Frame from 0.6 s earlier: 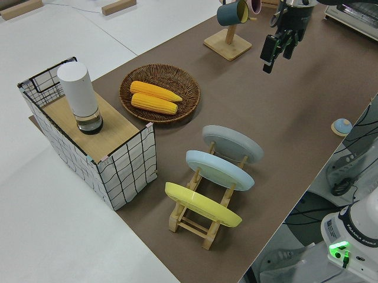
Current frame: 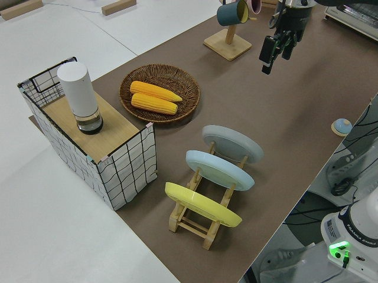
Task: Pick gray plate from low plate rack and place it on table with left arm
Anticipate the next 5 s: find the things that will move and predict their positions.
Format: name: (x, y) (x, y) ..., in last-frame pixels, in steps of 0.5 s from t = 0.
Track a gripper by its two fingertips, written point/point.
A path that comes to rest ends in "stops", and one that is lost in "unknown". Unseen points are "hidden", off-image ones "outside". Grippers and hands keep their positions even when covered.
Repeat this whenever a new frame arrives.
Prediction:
gray plate: (233, 145) (233, 145) (233, 145) (233, 145) (233, 145) (233, 145) (233, 145) (234, 144) (234, 143) (239, 133) (244, 122)
black robot gripper: (266, 73)/(286, 59) (258, 81)/(279, 66) (249, 89)/(272, 73) (241, 100)/(264, 83) (231, 117)/(253, 99) (222, 134)/(243, 116) (219, 141)/(236, 125) (221, 140)/(232, 129) (224, 139)/(228, 132) (228, 128)/(232, 122) (233, 116)/(237, 110)

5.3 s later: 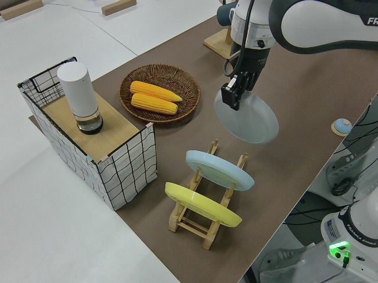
gray plate: (246, 116) (261, 103) (276, 92) (289, 83) (285, 94) (281, 106) (276, 115) (275, 117) (273, 120) stops
black robot gripper: (236, 109)/(239, 104) (250, 98)/(254, 92) (264, 90)/(267, 85) (275, 85)/(278, 80) (272, 96)/(275, 92) (267, 108)/(270, 104) (261, 117)/(266, 112) (257, 120)/(268, 110) (254, 122)/(270, 109) (253, 113)/(272, 98) (256, 92)/(275, 76)

